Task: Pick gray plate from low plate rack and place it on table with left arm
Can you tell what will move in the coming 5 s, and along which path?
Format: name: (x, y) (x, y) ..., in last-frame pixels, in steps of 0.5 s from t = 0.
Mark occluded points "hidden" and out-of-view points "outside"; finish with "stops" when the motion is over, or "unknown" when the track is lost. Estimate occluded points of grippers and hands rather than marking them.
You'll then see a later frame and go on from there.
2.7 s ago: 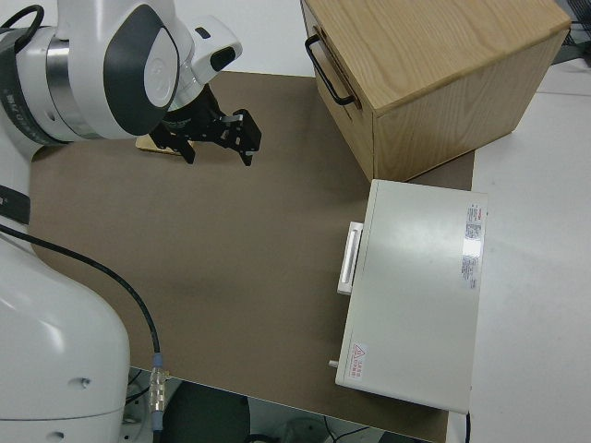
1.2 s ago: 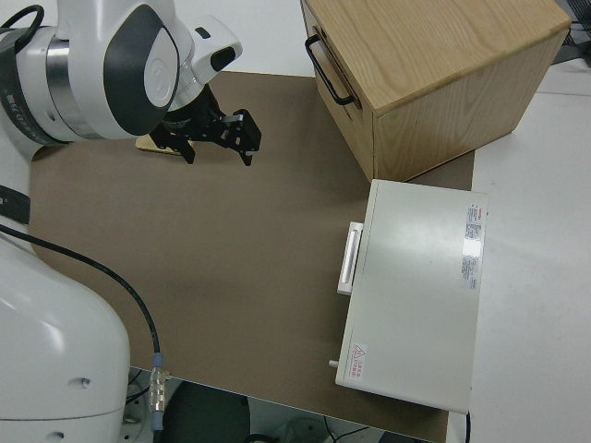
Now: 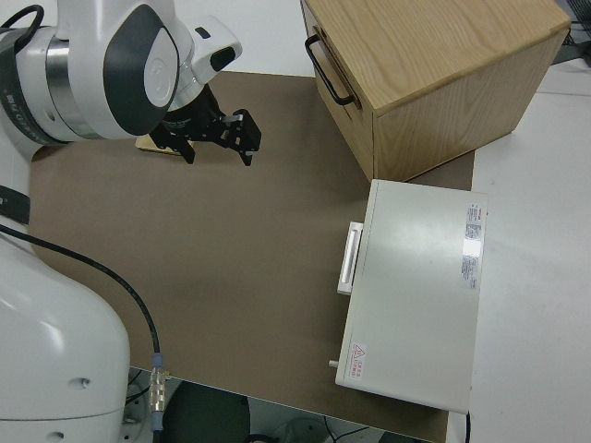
gray plate: hidden hidden hidden hidden hidden hidden hidden (2, 209) (9, 213) (20, 221) (25, 224)

